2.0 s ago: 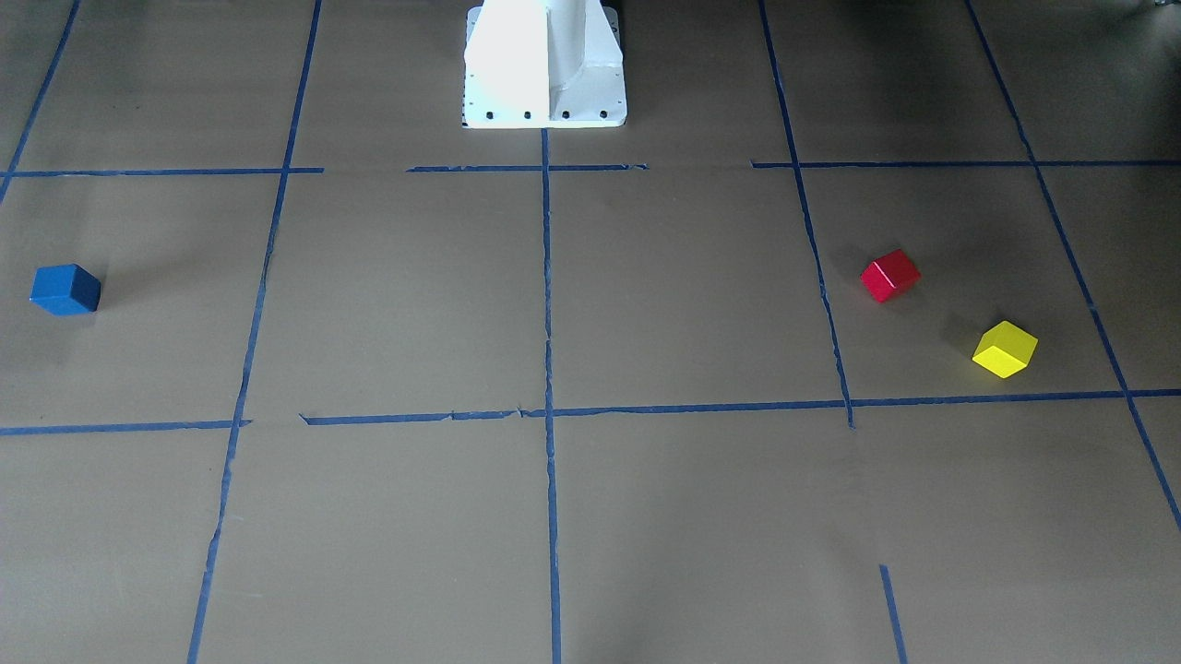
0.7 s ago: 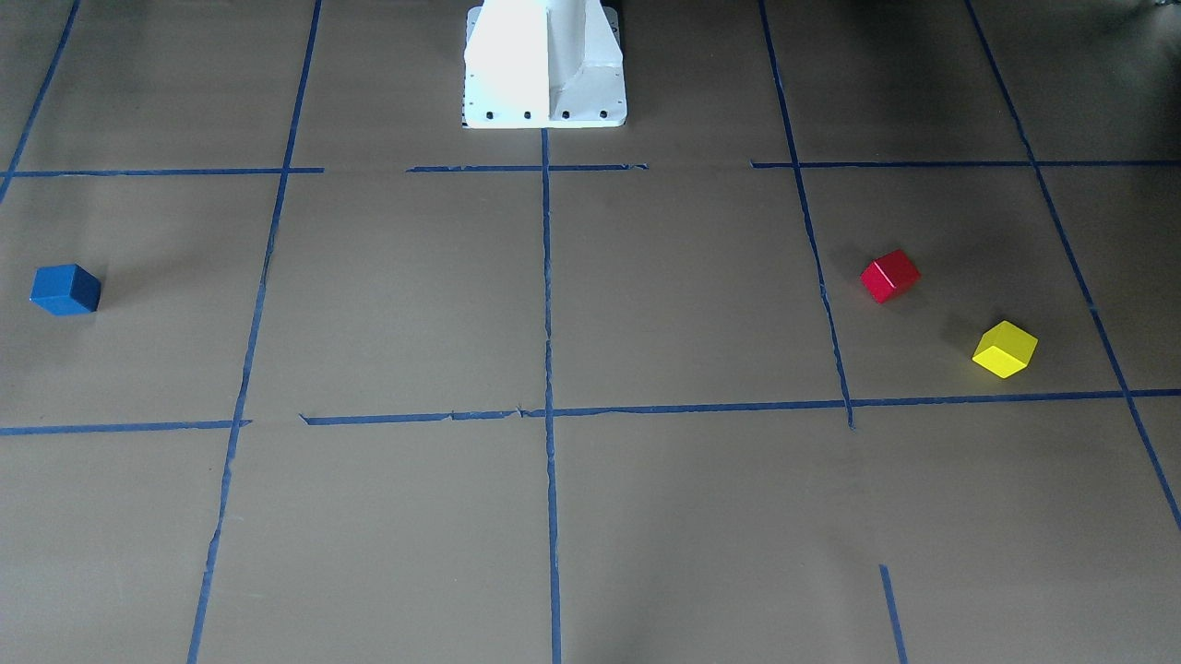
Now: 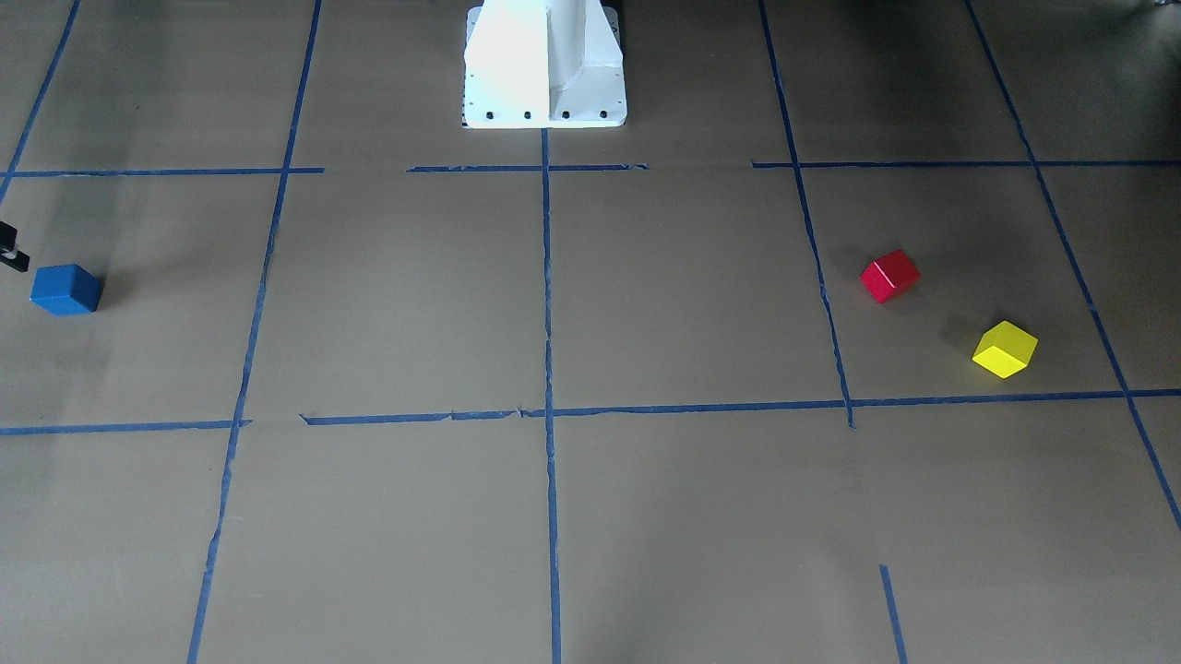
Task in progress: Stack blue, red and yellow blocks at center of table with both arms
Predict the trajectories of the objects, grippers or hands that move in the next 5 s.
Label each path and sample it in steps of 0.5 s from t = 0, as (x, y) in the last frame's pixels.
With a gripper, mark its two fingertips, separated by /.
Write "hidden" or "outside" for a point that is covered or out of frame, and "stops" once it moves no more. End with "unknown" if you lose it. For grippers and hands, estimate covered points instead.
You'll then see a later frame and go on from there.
blue block: (66, 290) (66, 290) (66, 290) (84, 288) (143, 281) (302, 283) (466, 286) (541, 292) (550, 297) stops
robot's left gripper: outside outside outside outside outside outside outside outside outside outside (1179, 204)/(1119, 197)
robot's right gripper: (18, 264)/outside (69, 275)/outside (88, 281)/(20, 291) (90, 290)/(40, 297) (156, 279)/(116, 287) (383, 271)/(344, 277) (538, 291)/(500, 292) (559, 300)/(522, 300) (570, 306)/(534, 305) (577, 301)/(532, 300) (579, 283)/(510, 283)

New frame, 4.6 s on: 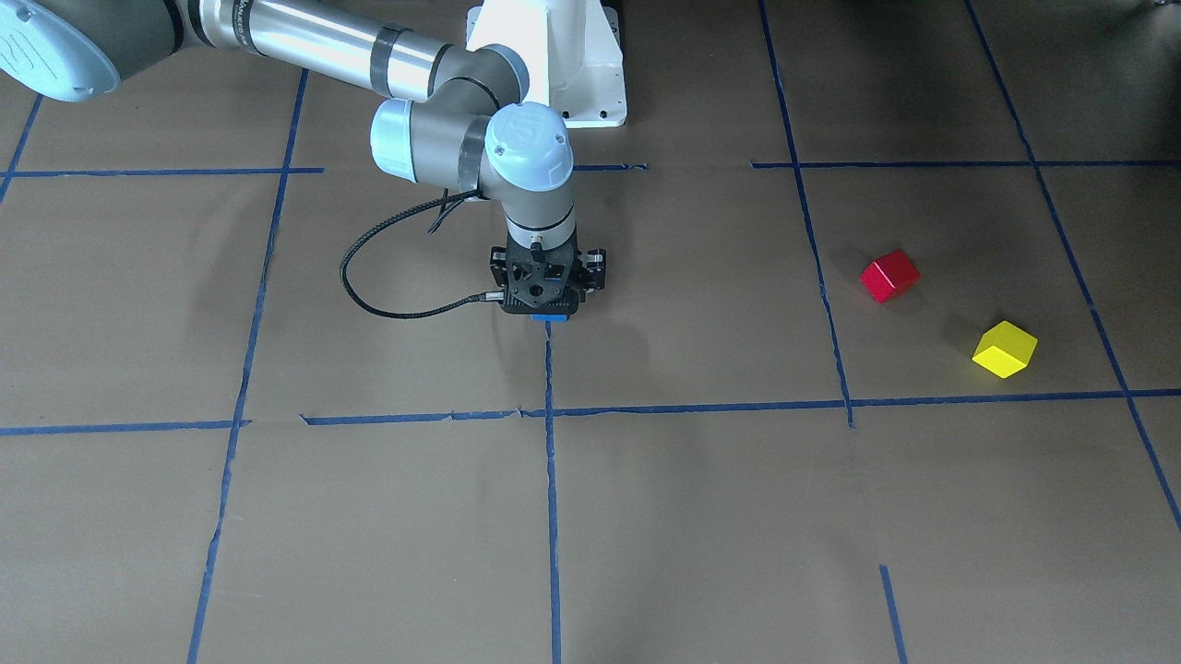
red block: (891, 277) (891, 277) (891, 277) (891, 277) (891, 277) (891, 277) (866, 278) (763, 279) (609, 280) (568, 283) (554, 284)
robot's left gripper: outside (1167, 208)/(1106, 202) (1014, 234)/(961, 243) (936, 250)/(884, 263) (923, 258)/(871, 271) (916, 273)/(866, 286) (896, 278)/(865, 285) (793, 284)/(758, 289) (636, 279)/(596, 282) (573, 292)/(533, 294) (570, 289)/(531, 290)
robot's right gripper: (580, 300)/(531, 299) (571, 280)/(502, 280) (452, 237)/(381, 243) (438, 232)/(367, 239) (440, 231)/(370, 238) (445, 228)/(375, 235) (446, 227)/(376, 234) (417, 220)/(346, 228) (350, 224)/(279, 229) (327, 229)/(254, 235) (329, 228)/(256, 235)

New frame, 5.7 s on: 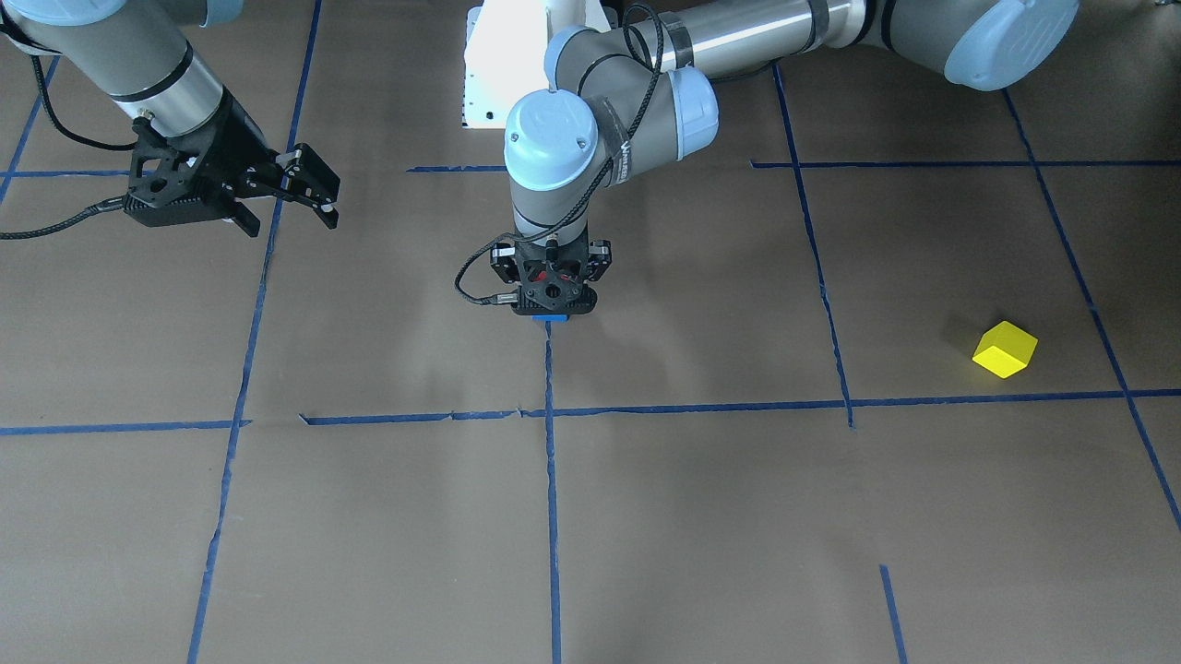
robot's left gripper: (570, 289)/(532, 290) (571, 291)/(532, 289) (571, 291)/(532, 289) (571, 291)/(530, 288) (577, 283)/(511, 279) (621, 254)/(550, 248) (809, 274)/(735, 258) (1006, 340)/(933, 309) (1057, 368)/(990, 335) (1046, 354)/(985, 322) (1045, 357)/(985, 325)
robot's right gripper: (332, 224)/(260, 232) (332, 223)/(260, 232) (333, 223)/(261, 231) (334, 223)/(261, 231) (335, 224)/(262, 232) (335, 223)/(263, 231) (327, 216)/(254, 224) (323, 206)/(250, 214) (336, 202)/(265, 211) (344, 200)/(273, 209) (347, 198)/(276, 208)

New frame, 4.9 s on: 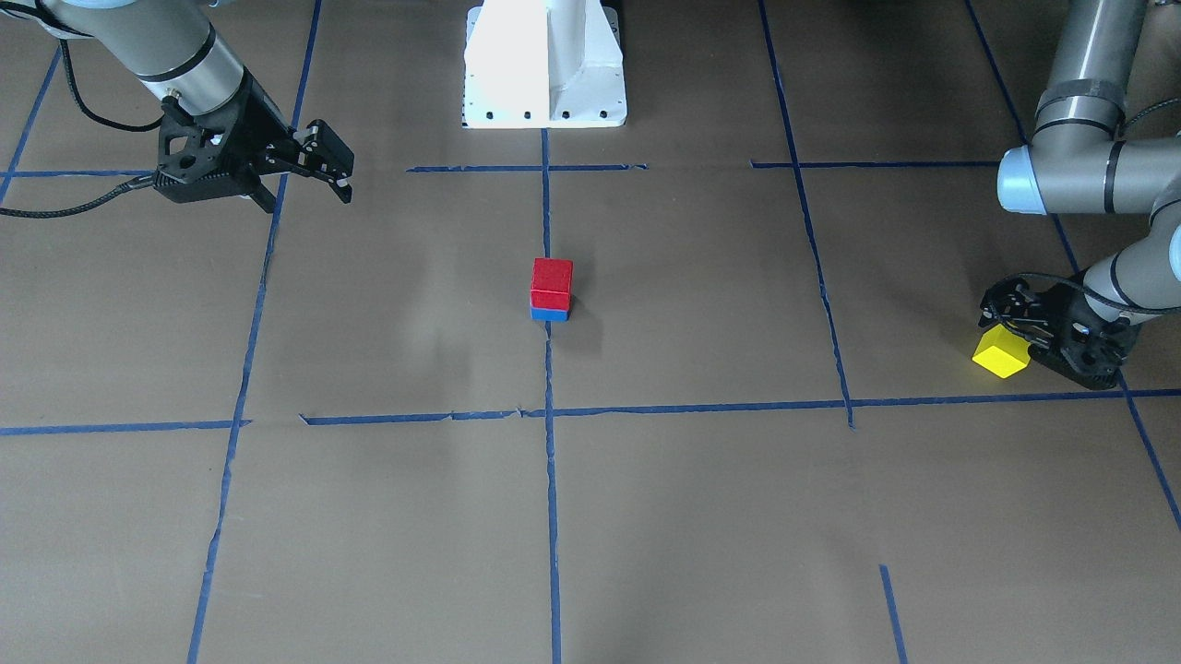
yellow block: (1006, 349) (1006, 349) (1006, 349) (938, 330) (832, 302) (644, 247) (603, 248) (571, 253) (547, 258) stops
robot's left gripper: (1045, 355)/(985, 323) (1044, 362)/(985, 331) (1034, 362)/(984, 335) (1011, 358)/(975, 341) (860, 308)/(822, 299) (664, 245)/(622, 242) (576, 233)/(534, 230) (558, 245)/(516, 244) (567, 258)/(526, 257) stops
robot's right gripper: (347, 198)/(276, 208) (349, 198)/(278, 207) (349, 198)/(278, 207) (350, 197)/(280, 207) (346, 198)/(275, 208) (331, 205)/(260, 213) stops

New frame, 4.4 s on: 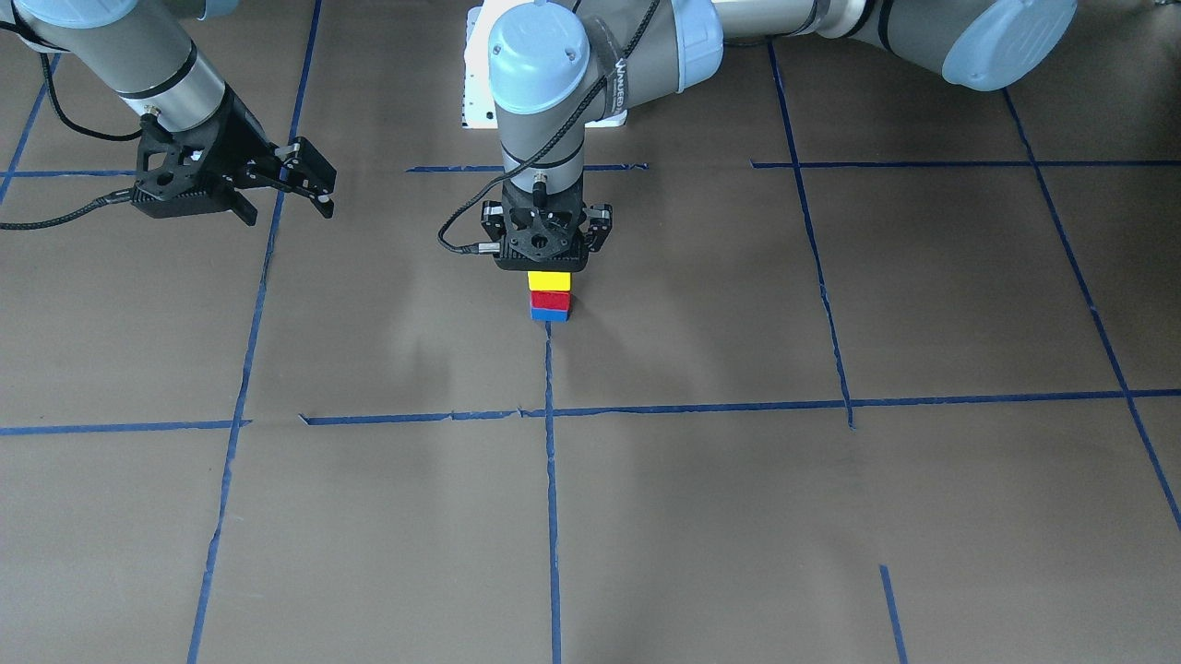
robot's left gripper: (570, 263)/(529, 262) (569, 263)/(528, 262) (573, 263)/(529, 262) (585, 259)/(516, 257) (597, 241)/(520, 236) (754, 227)/(679, 215) (979, 228)/(903, 209) outside/(1126, 205) outside outside outside
robot's right gripper: (328, 213)/(257, 220) (328, 213)/(257, 220) (329, 213)/(258, 220) (330, 212)/(258, 219) (327, 209)/(255, 216) (258, 212)/(185, 218) (100, 201)/(21, 214) outside outside outside outside

